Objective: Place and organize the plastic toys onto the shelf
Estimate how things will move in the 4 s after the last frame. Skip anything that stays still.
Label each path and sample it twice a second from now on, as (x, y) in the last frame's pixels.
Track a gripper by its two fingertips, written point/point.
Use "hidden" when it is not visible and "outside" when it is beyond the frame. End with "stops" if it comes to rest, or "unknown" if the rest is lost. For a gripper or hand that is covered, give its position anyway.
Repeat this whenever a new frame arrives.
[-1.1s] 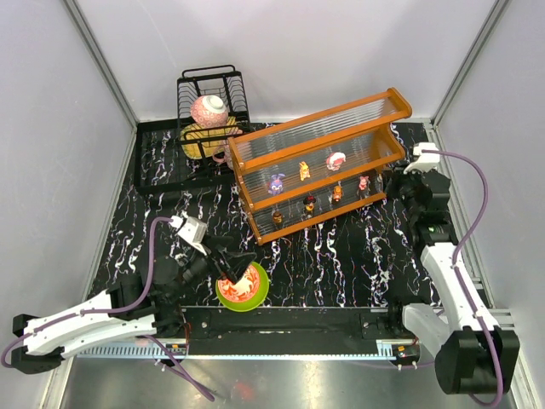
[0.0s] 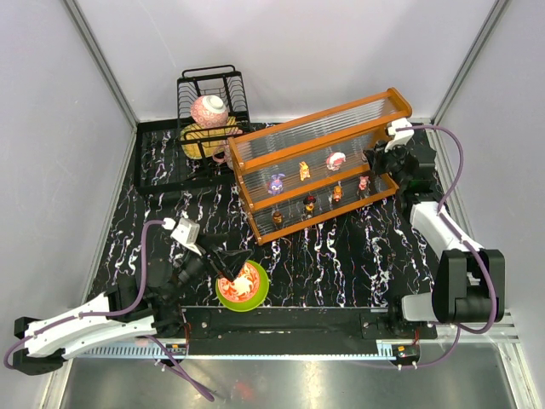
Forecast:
robot's left gripper: (229, 236)/(251, 249) (229, 237)/(251, 250) (229, 237)/(251, 250) (229, 237)/(251, 249) (229, 237)/(251, 250) (229, 237)/(251, 250) (228, 237)/(250, 249) (222, 237)/(244, 248) (208, 240)/(233, 243)
robot's right gripper: (366, 150)/(371, 148) (364, 151)/(368, 149) (363, 149)/(368, 147) (363, 147)/(368, 145) (362, 149)/(368, 147) (360, 151)/(369, 148) (357, 152)/(370, 147) (365, 145)/(382, 140) (377, 181)/(402, 182)

